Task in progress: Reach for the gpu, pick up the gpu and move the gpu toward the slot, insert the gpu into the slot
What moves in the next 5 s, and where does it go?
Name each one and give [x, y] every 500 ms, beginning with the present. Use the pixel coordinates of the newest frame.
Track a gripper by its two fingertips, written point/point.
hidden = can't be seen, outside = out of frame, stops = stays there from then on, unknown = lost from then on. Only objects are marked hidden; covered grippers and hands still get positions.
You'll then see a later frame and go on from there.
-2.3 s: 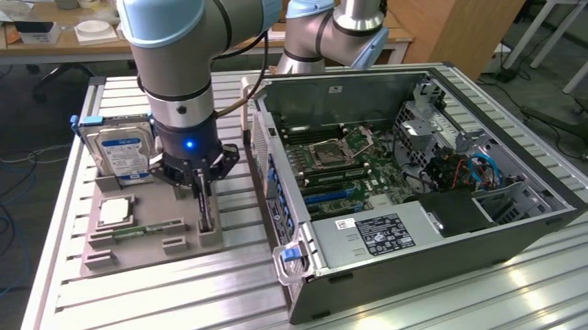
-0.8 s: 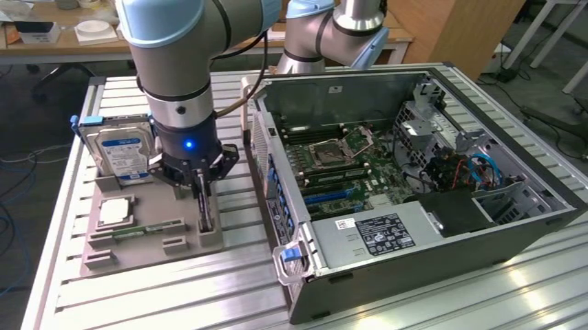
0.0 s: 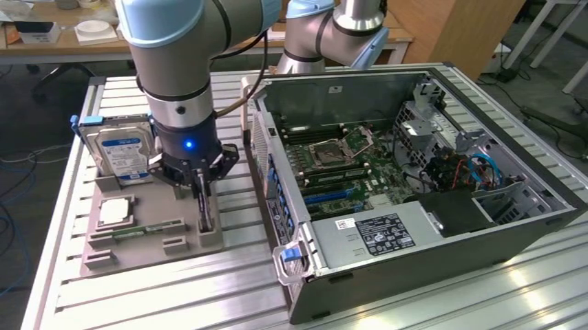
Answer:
green graphics card: [203, 197] [201, 192] [199, 184] [197, 175] [194, 165] [192, 154] [190, 143] [187, 131] [185, 118] [182, 106] [181, 98]
gripper: [208, 194]/[198, 195] [206, 188]/[196, 190] [204, 180]/[194, 182] [201, 171]/[191, 173] [200, 161]/[189, 163] [198, 151]/[187, 152] [196, 139]/[184, 141] [194, 127]/[182, 129] [191, 114]/[179, 116] [189, 101]/[176, 102] [188, 96]/[175, 98]

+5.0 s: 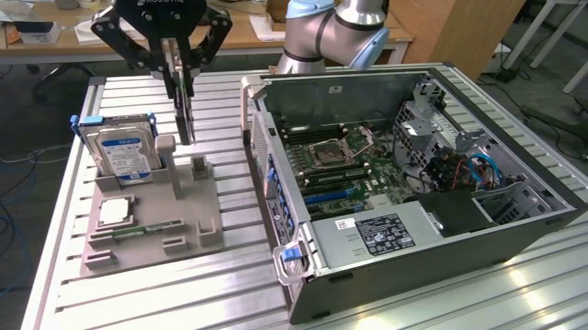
green graphics card: [181, 98] [190, 98] [200, 97] [215, 96] [228, 95] [239, 95] [248, 94] [257, 93] [268, 93] [280, 93] [292, 93]
gripper: [188, 96]/[175, 98] [194, 96]/[181, 97] [206, 95]/[193, 97] [219, 95]/[206, 96] [232, 94]/[219, 95] [242, 93]/[230, 94] [251, 92]/[239, 94] [260, 92]/[248, 93] [270, 91]/[259, 93] [281, 91]/[270, 92] [293, 90]/[282, 91]

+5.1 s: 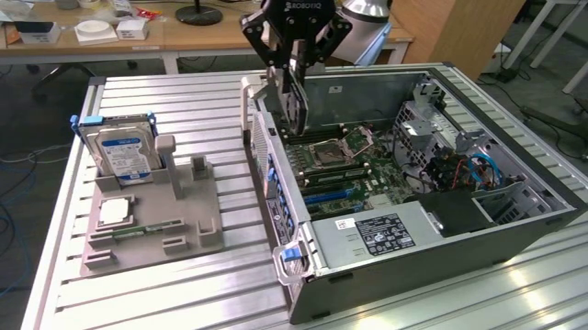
green graphics card: [294, 93] [304, 93] [314, 93] [323, 93] [333, 93] [344, 92] [356, 91] [367, 89] [375, 88] [382, 87] [389, 86]
gripper: [295, 90]/[284, 91] [304, 90]/[294, 91] [314, 89]/[303, 90] [323, 89]/[312, 90] [332, 88]/[322, 89] [343, 87]/[333, 88] [355, 86]/[345, 87] [364, 86]/[355, 87] [378, 85]/[369, 86] [386, 84]/[377, 85] [395, 83]/[386, 84]

